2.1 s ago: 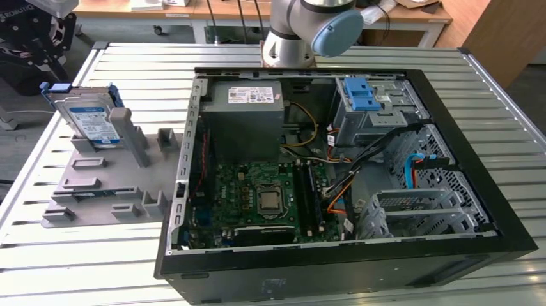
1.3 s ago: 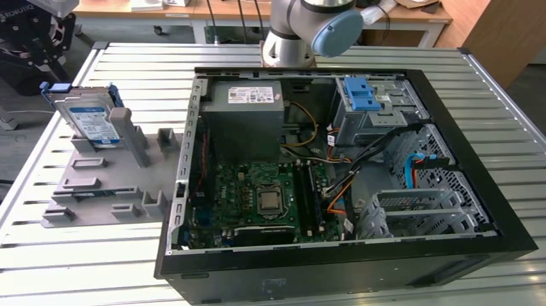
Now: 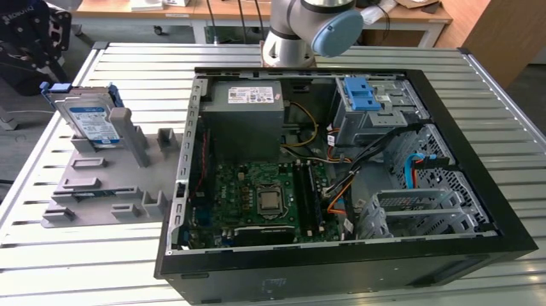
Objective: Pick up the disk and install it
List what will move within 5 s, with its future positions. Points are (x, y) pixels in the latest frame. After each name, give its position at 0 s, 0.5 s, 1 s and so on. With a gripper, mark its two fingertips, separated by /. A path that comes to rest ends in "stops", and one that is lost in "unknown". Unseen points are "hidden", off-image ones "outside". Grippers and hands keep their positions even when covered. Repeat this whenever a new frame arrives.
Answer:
gripper: (64, 84)/(64, 84) (64, 85)/(63, 85) (64, 85)/(63, 86) (62, 86)/(61, 87) (63, 83)/(57, 90) (67, 79)/(52, 94) (68, 77)/(51, 97) (68, 80)/(53, 99) stops

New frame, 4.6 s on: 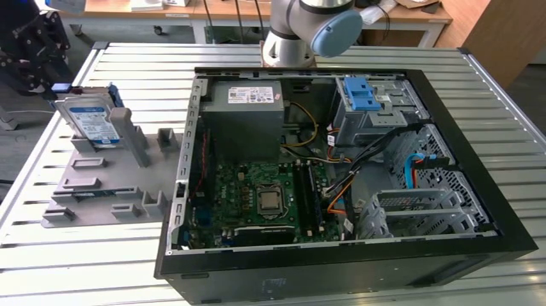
gripper: (69, 83)/(54, 102) (70, 83)/(55, 103) (70, 86)/(56, 105) (70, 88)/(56, 108) (72, 90)/(58, 109) (72, 91)/(59, 110) (72, 93)/(59, 112) stops

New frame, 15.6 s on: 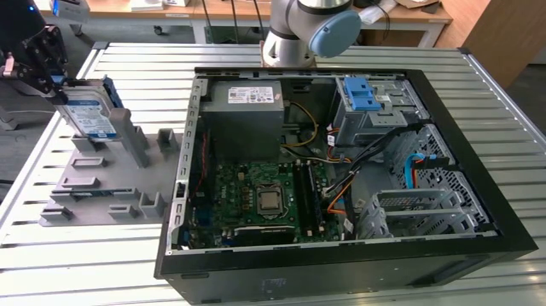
hard disk in blue caddy: (86, 110) (86, 109) (85, 107) (84, 106) (83, 104) (82, 103) (81, 101) (80, 99) (79, 97) (78, 94) (77, 92)
gripper: (69, 96)/(63, 107) (69, 96)/(63, 106) (67, 94)/(61, 105) (66, 92)/(60, 103) (65, 91)/(59, 101) (64, 89)/(57, 99) (62, 87)/(56, 97) (61, 85)/(54, 95) (60, 82)/(53, 93) (58, 80)/(51, 91) (57, 78)/(50, 89)

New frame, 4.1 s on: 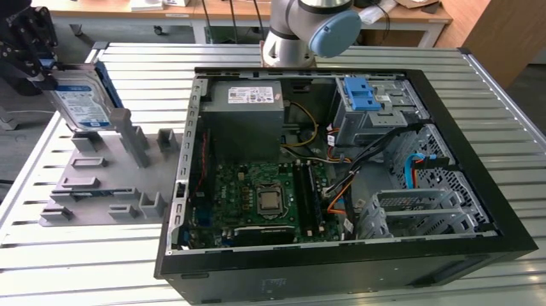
hard disk in blue caddy: (78, 96) (78, 94) (77, 92) (76, 90) (75, 88) (74, 86) (73, 84) (72, 83) (71, 81) stops
gripper: (59, 82)/(53, 93) (58, 80)/(51, 90) (56, 77)/(49, 88) (55, 75)/(48, 86) (53, 73)/(46, 84) (52, 71)/(45, 82) (50, 69)/(43, 80) (49, 67)/(42, 78) (48, 66)/(41, 76) stops

